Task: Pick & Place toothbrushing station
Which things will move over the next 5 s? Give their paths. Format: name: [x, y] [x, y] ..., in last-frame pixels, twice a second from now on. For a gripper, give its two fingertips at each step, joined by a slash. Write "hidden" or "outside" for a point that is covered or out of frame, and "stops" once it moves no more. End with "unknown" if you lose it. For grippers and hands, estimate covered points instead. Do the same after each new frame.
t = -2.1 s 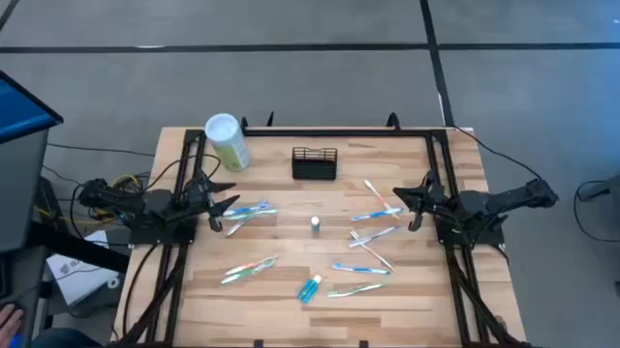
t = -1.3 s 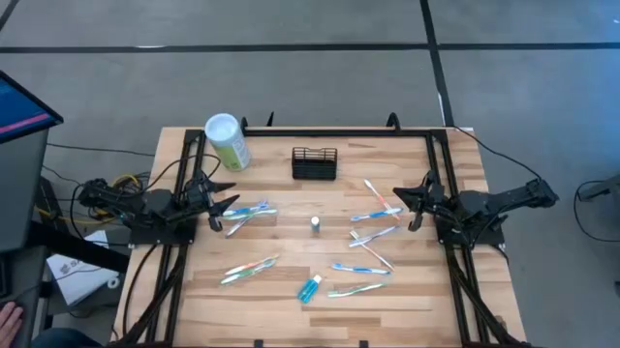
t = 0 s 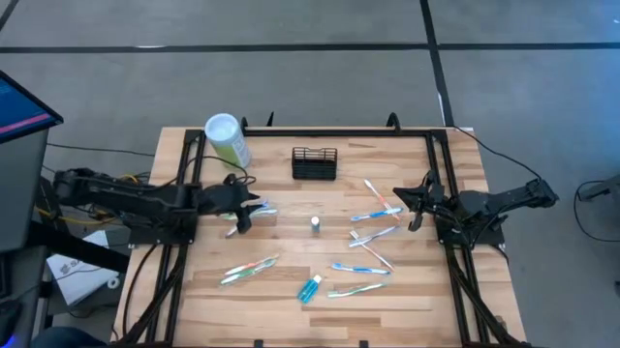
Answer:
blue toothbrush: [246, 210] [246, 210] [246, 210] [246, 210] [246, 210] [247, 209] [253, 202] [265, 184] [273, 167] [279, 151] [290, 141]
robot's left gripper: [259, 197]/[262, 204] [252, 199]/[255, 208] [249, 199]/[252, 208] [251, 200]/[254, 209] [252, 203]/[255, 211] [254, 205]/[255, 208] [260, 197]/[261, 197] [273, 173]/[274, 173] [280, 156]/[280, 157] [281, 141]/[281, 141] [292, 129]/[293, 130]

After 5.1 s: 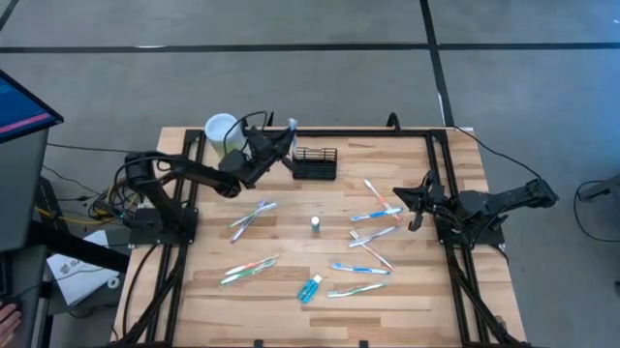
blue toothbrush: [294, 138] [297, 133] [298, 136] [299, 139] [300, 144] stops
robot's left gripper: [294, 127]/[295, 128] [299, 122]/[300, 123] [300, 125]/[301, 125] [302, 129]/[302, 129] [303, 137]/[304, 137] [303, 138]/[304, 139] [303, 138]/[305, 140] [301, 134]/[308, 139] [302, 140]/[308, 147] [302, 171]/[304, 179] [306, 198]/[306, 207]

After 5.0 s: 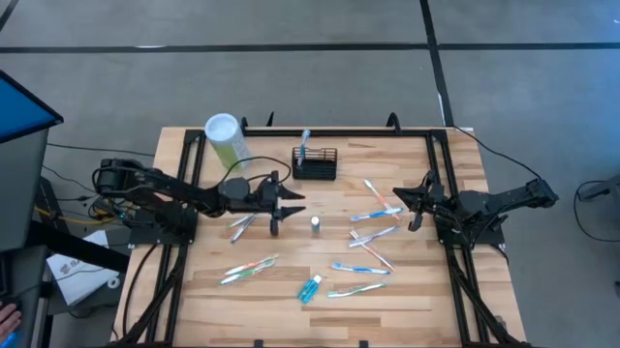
robot's left gripper: [306, 198]/[306, 207] [306, 210]/[307, 219] [310, 212]/[310, 222] [314, 212]/[315, 222] [315, 216]/[315, 226] [314, 211]/[316, 226] [316, 211]/[318, 225] [316, 212]/[317, 225] [317, 212]/[319, 225] [320, 214]/[322, 227] [321, 219]/[321, 224]

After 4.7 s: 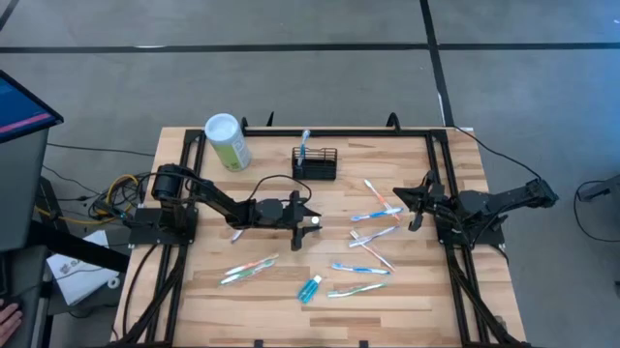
small blue mouthwash bottle: [315, 224] [315, 222] [315, 208] [313, 187] [314, 165] [310, 155] [309, 154] [309, 154] stops
robot's left gripper: [321, 217]/[322, 227] [321, 219]/[322, 224] [320, 202]/[321, 207] [317, 179]/[319, 184] [315, 154]/[319, 158] [310, 145]/[314, 149] [309, 145]/[313, 149] [308, 142]/[312, 146] [309, 142]/[313, 146] [313, 138]/[317, 141] [314, 143]/[318, 146]

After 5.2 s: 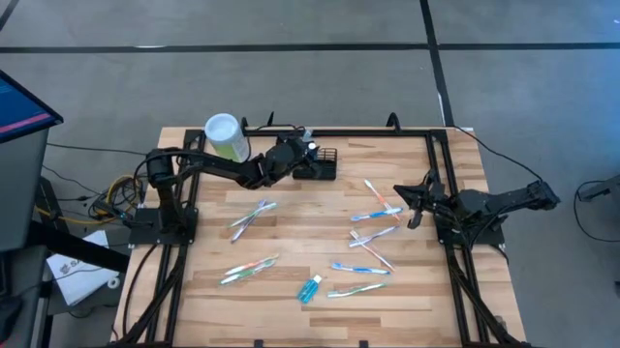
robot's left gripper: [313, 143]/[317, 146] [314, 147]/[318, 151] [314, 147]/[320, 152] [315, 148]/[321, 153] [322, 160]/[327, 166] [327, 195]/[330, 202] [319, 231]/[321, 238] [314, 251]/[315, 258] [312, 270]/[314, 278] stops

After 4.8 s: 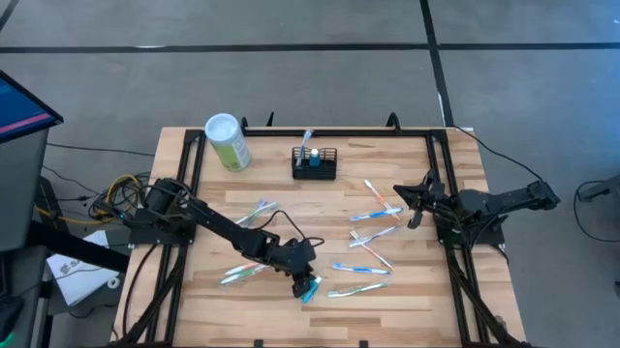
small blue mouthwash bottle: [309, 289] [309, 289] [309, 289] [309, 289] [309, 289] [306, 287] [302, 286] [300, 287] [297, 287] [296, 285] [305, 265]
robot's left gripper: [312, 271]/[315, 278] [314, 271]/[317, 278] [315, 268]/[318, 276] [313, 268]/[317, 275] [316, 272]/[319, 279] [316, 274]/[319, 281] [314, 278]/[317, 284] [310, 281]/[312, 290] [304, 281]/[305, 288] [306, 277]/[307, 282] [317, 255]/[318, 261]

